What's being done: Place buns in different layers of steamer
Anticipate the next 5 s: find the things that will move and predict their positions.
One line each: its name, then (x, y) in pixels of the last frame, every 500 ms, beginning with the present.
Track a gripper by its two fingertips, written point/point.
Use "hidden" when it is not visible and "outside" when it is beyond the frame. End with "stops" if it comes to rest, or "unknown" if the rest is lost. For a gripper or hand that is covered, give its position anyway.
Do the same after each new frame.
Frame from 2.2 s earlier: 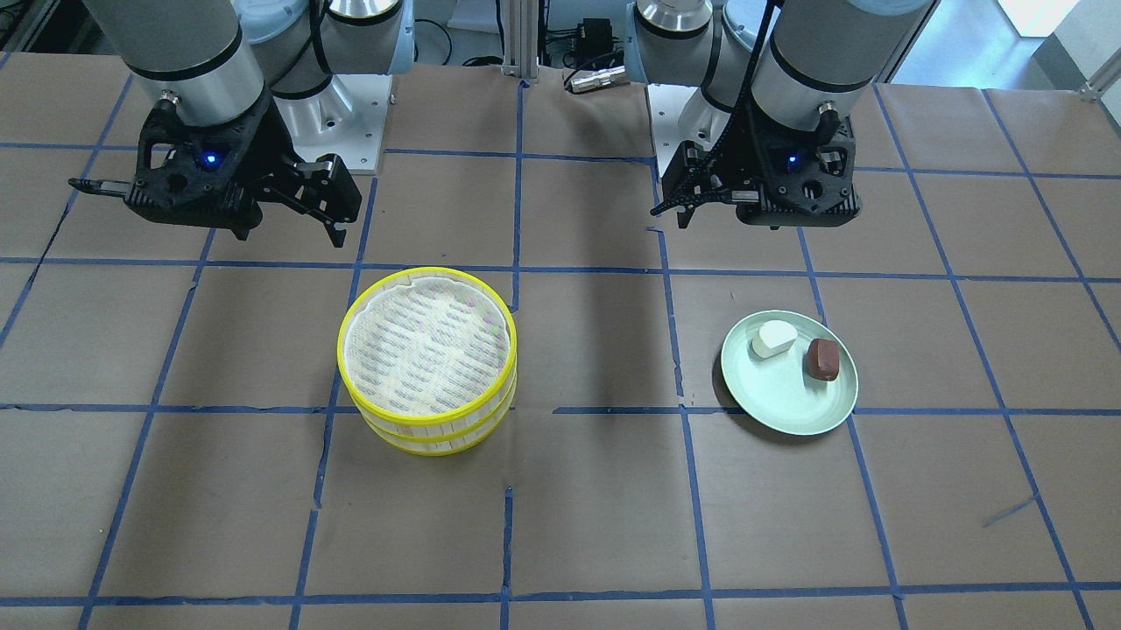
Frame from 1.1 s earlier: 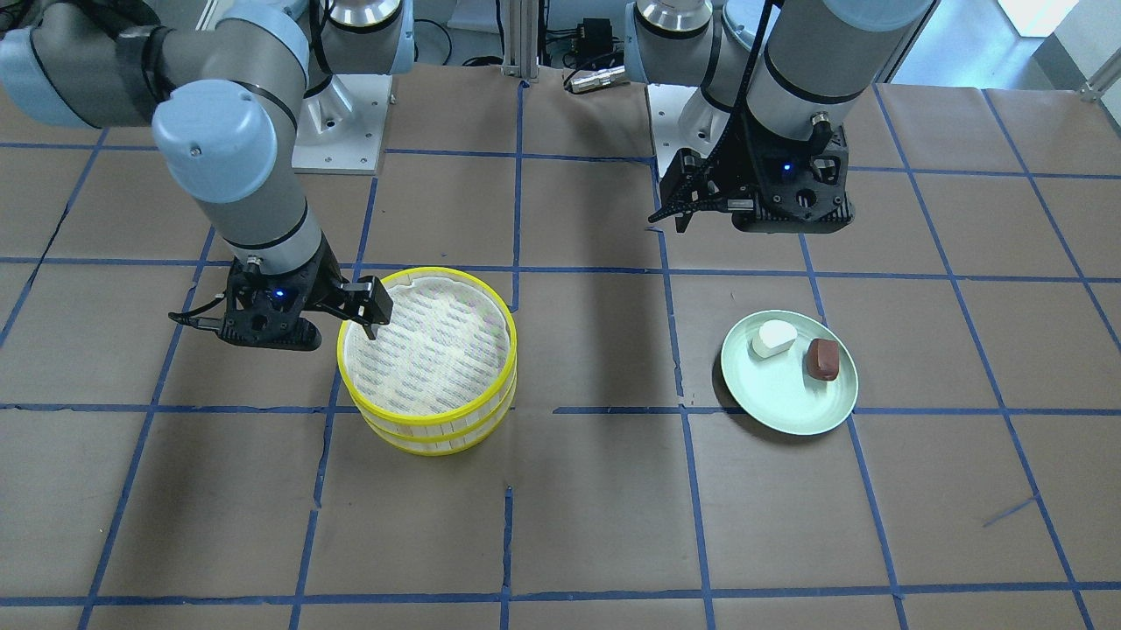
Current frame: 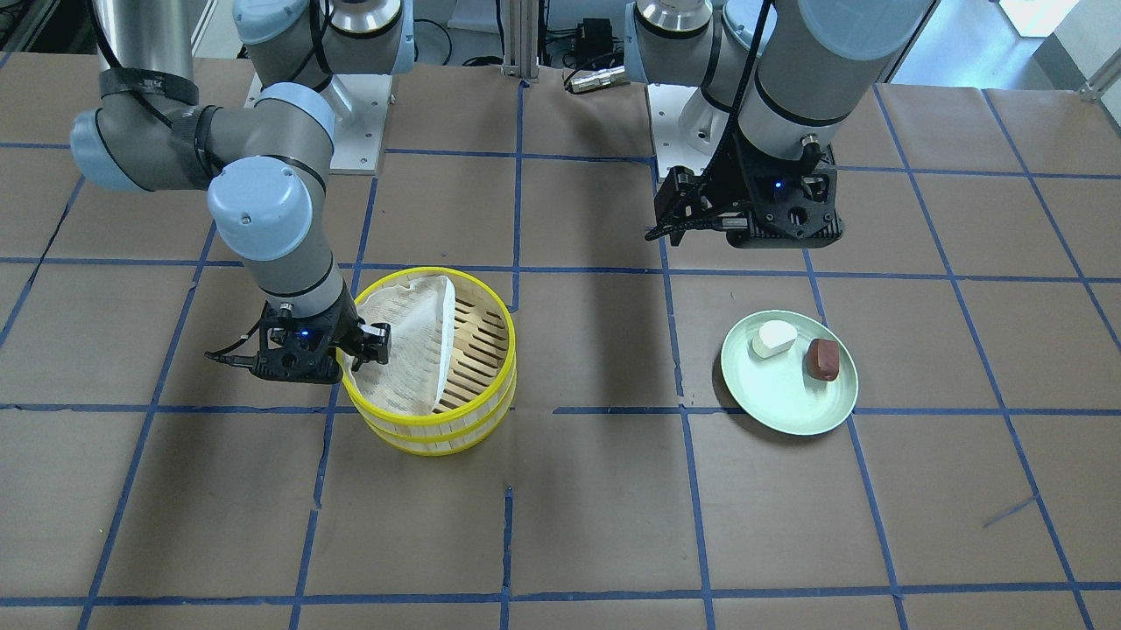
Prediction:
yellow-rimmed steamer tray: (427, 353) (422, 352) (416, 350) (388, 319) (356, 281) (249, 269) (142, 259) stops
white cloth steamer liner: (405, 345) (397, 343) (390, 342) (359, 307) (323, 267) (207, 254) (91, 243) stops
white bun: (772, 338) (772, 338) (772, 338) (772, 338) (772, 338) (772, 338) (773, 338) (775, 344) (761, 350) (641, 351) (521, 352)
robot's left gripper: (755, 242)/(677, 244) (755, 245)/(677, 247) (760, 248)/(682, 249) (787, 297)/(716, 302) (802, 327)/(739, 327) (788, 337)/(730, 329) (798, 340)/(743, 330) (793, 339)/(745, 330) (787, 339)/(778, 338) (766, 344)/(759, 344) (556, 353)/(550, 353)
robot's right gripper: (355, 359)/(339, 358) (347, 355)/(339, 355) (338, 347)/(330, 346) (319, 308)/(310, 308) (255, 261)/(246, 260) (87, 250)/(77, 249) (61, 244)/(51, 243) stops

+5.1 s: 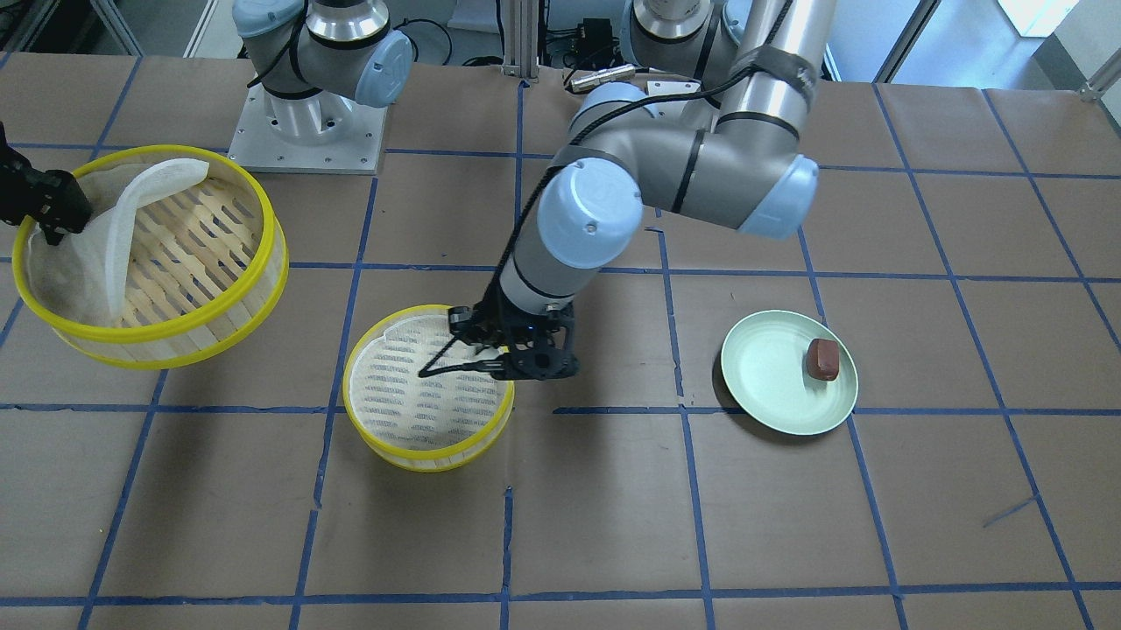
yellow-rimmed steamer tray: (151, 257) (151, 257) (151, 257) (152, 258) (233, 279) (314, 300) (379, 322) (404, 338) (415, 342) (418, 350) (421, 356)
white cloth steamer liner: (100, 241) (100, 241) (100, 241) (102, 242) (192, 266) (281, 290) (352, 313) (378, 330) (389, 334) (393, 341) (397, 347)
white bun: (485, 352) (463, 364) (442, 376) (420, 389) hidden hidden hidden hidden hidden hidden hidden
robot's left gripper: (494, 348)/(487, 348) (430, 344)/(419, 344) (449, 357)/(408, 358) (458, 359)/(405, 361) (523, 370)/(461, 372) (720, 402)/(653, 406) (817, 377)/(752, 376) (852, 372)/(789, 368) stops
robot's right gripper: (67, 241)/(57, 240) (66, 241)/(57, 240) (66, 241)/(57, 239) (67, 241)/(57, 239) (91, 239)/(81, 238) (223, 284)/(213, 282) (306, 307)/(297, 305) (324, 326)/(316, 325) (341, 330)/(333, 329) (345, 342)/(338, 341) (347, 350)/(339, 349)

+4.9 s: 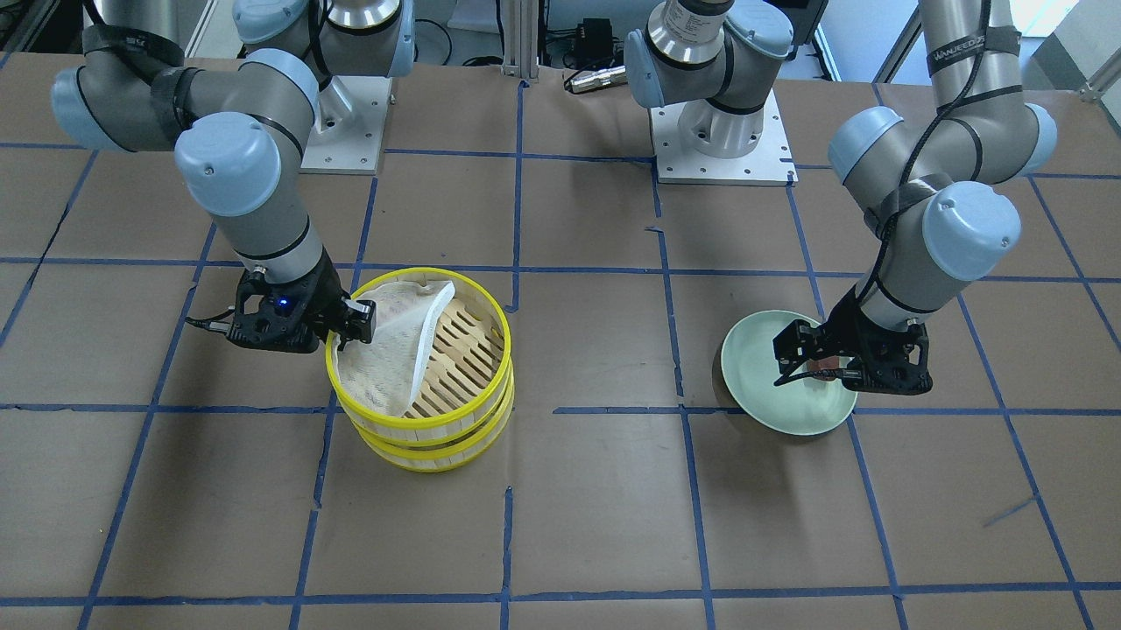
brown bun: (821, 359) (821, 359) (821, 359) (821, 359) (821, 359) (821, 359) (819, 360) (810, 364) (802, 369) (688, 347) (559, 321)
robot's left gripper: (844, 373)/(782, 368) (844, 372)/(781, 368) (844, 372)/(781, 367) (844, 372)/(782, 367) (845, 373)/(783, 368) (856, 358)/(798, 351) (840, 357)/(789, 349) (826, 357)/(798, 352) (806, 363)/(798, 362) (689, 368)/(682, 368) (481, 301)/(475, 301)
robot's right gripper: (346, 347)/(338, 347) (346, 353)/(339, 352) (349, 353)/(338, 352) (359, 354)/(328, 351) (348, 361)/(300, 357) (319, 305)/(250, 298) (316, 244)/(237, 235) stops

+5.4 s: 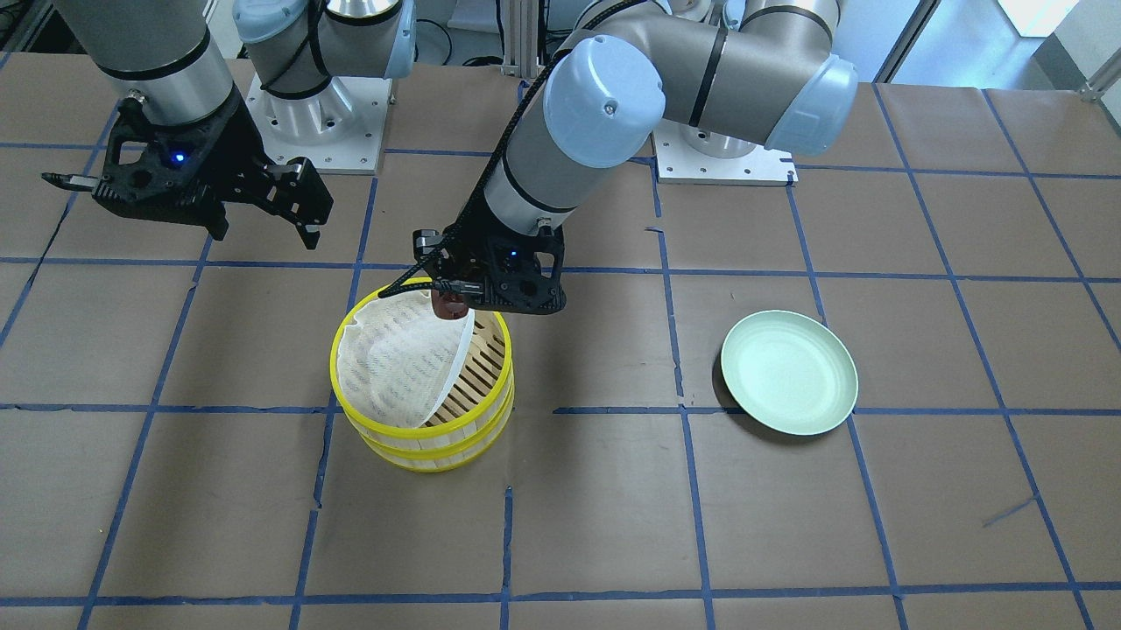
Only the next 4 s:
brown bun: (450, 299) (450, 342) (450, 361) stops
robot's left gripper: (436, 301)/(430, 301) (440, 342)/(431, 341) (476, 352)/(448, 353) (491, 344)/(433, 347) (570, 314)/(505, 320) (765, 246)/(691, 250) (829, 244)/(746, 248) (776, 248)/(693, 244) (766, 233)/(682, 223)

